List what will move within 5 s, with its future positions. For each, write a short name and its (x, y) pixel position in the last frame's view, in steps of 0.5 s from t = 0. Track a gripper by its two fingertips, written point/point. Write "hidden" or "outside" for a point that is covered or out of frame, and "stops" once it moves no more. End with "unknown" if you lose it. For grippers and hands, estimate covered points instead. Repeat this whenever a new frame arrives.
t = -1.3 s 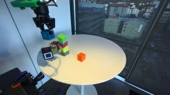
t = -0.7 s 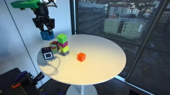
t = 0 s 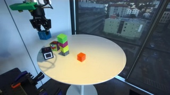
blue cube: (45, 35) (45, 36) (45, 39) (45, 42) (45, 44) (46, 45) stops
gripper: (48, 35)/(42, 35) (48, 37)/(42, 36) (48, 39)/(43, 39) (47, 42)/(43, 42) (47, 45)/(43, 44) (48, 46)/(43, 45) (48, 46)/(44, 45) (49, 45)/(42, 44) (50, 42)/(42, 41) (51, 39)/(43, 37) (50, 35)/(42, 34)

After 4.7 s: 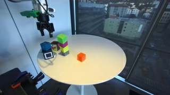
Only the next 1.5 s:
gripper: (51, 37)/(43, 36) (50, 33)/(41, 32) (52, 28)/(43, 28) (55, 24)/(45, 23)

